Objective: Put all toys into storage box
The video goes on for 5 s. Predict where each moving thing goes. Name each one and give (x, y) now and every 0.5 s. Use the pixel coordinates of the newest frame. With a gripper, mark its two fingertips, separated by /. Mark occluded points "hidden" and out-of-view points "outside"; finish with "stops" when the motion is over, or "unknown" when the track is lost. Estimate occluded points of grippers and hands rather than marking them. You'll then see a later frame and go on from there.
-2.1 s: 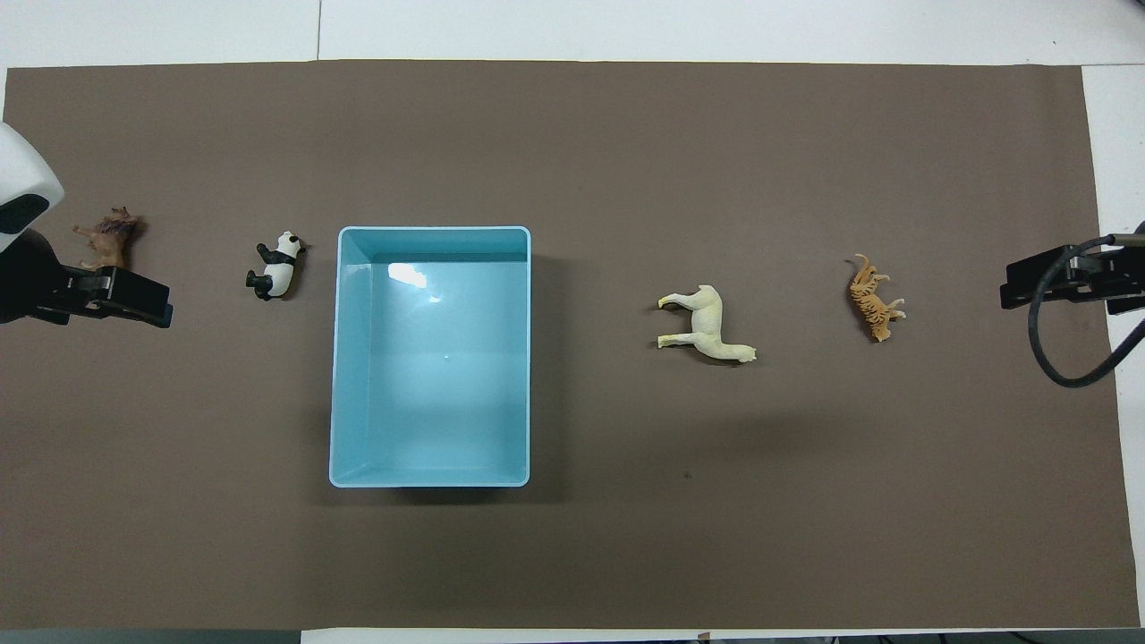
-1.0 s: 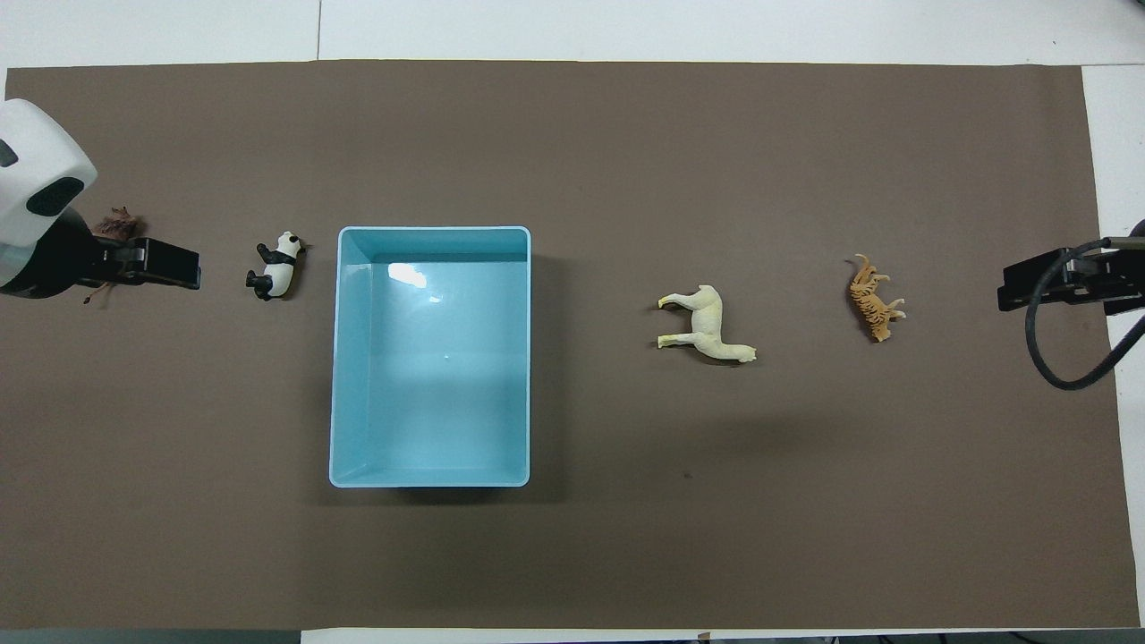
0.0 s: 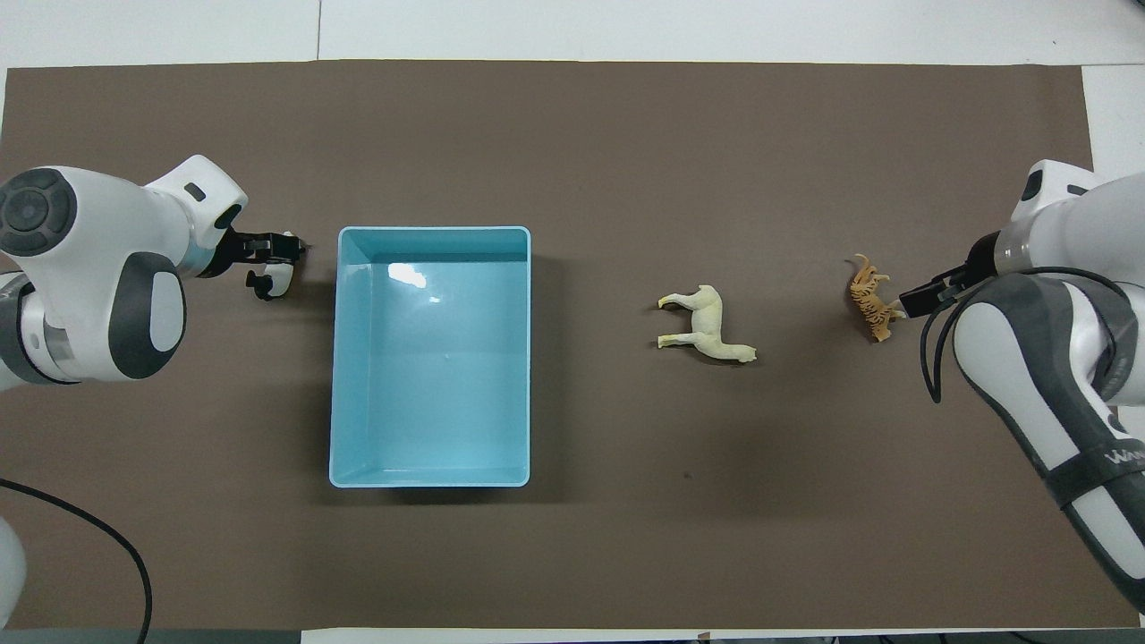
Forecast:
toy panda: (275, 267) (275, 267) (275, 266) (271, 257) (270, 204) (444, 307) (488, 338) hidden hidden (490, 340) (490, 340)
orange toy tiger: (873, 301) (873, 301) (873, 301) (873, 301) (874, 300) (881, 299) (884, 279) (714, 293) (490, 361) hidden (451, 399)
robot's left gripper: (286, 249)/(222, 252) (301, 272)/(238, 270) (297, 272)/(252, 270) (285, 263)/(259, 262) (293, 208)/(263, 212) (459, 291)/(418, 297) (380, 248)/(302, 255) (125, 208)/(44, 196) (96, 231)/(24, 220) (117, 243)/(49, 234) (137, 261)/(73, 253)
robot's right gripper: (970, 269)/(908, 300) (916, 261)/(861, 298) (908, 281)/(854, 313) (898, 287)/(844, 314) (907, 291)/(855, 312) (887, 305)/(868, 310) (883, 292)/(863, 296) (678, 276)/(653, 277) (481, 355)/(456, 356) (464, 394)/(408, 386) (606, 302)/(532, 283)

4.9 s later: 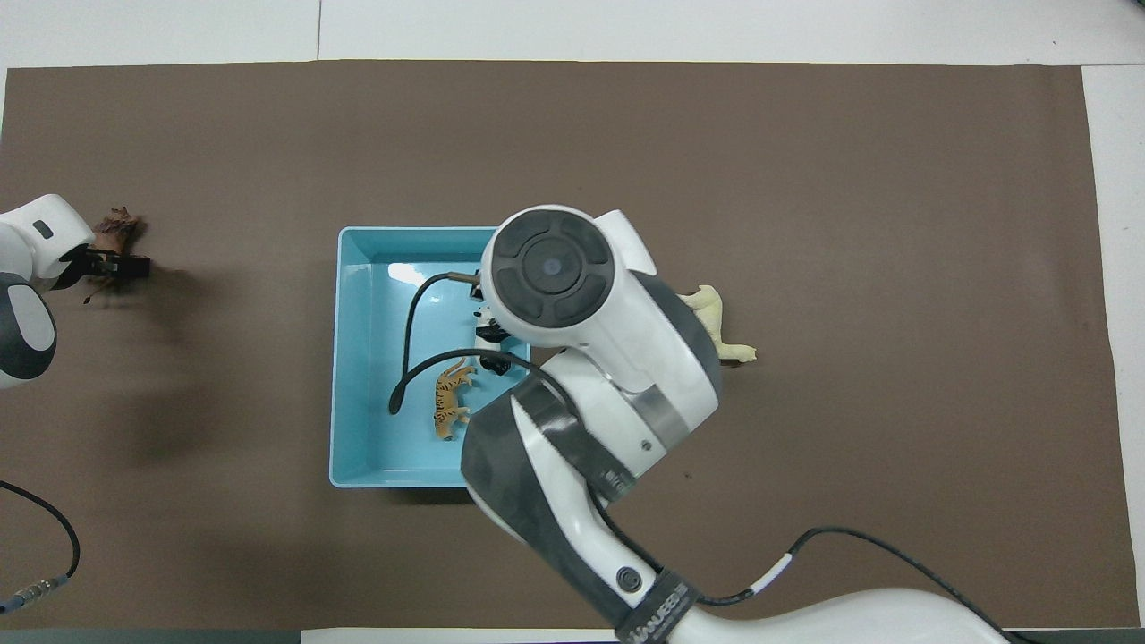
orange toy tiger: (451, 399) (451, 399) (451, 399) (451, 399) (451, 399) (451, 399) (452, 403) (458, 425) (460, 435) stops
brown toy lion: (111, 250) (112, 241) (132, 173) (372, 279) (410, 328) stops
cream toy llama: (705, 327) hidden (705, 327) (705, 327) (703, 324) (664, 309) (489, 314) (492, 364) (494, 385) stops
robot's left gripper: (137, 260)/(72, 252) (127, 256)/(94, 252) (154, 193)/(123, 194) (391, 284)/(358, 291) (390, 296)/(314, 317) (212, 350)/(110, 364) (157, 356)/(51, 363) (152, 328)/(52, 329) (161, 325)/(60, 324) stops
robot's right gripper: (577, 321)/(502, 301) (702, 281)/(633, 271) (731, 314)/(667, 313) (736, 323)/(674, 327) (718, 324)/(690, 326) (693, 303)/(663, 303) (486, 325)/(452, 323) (503, 344)/(427, 331) (822, 213)/(739, 209) (989, 209)/(906, 209) (1084, 272)/(990, 271)

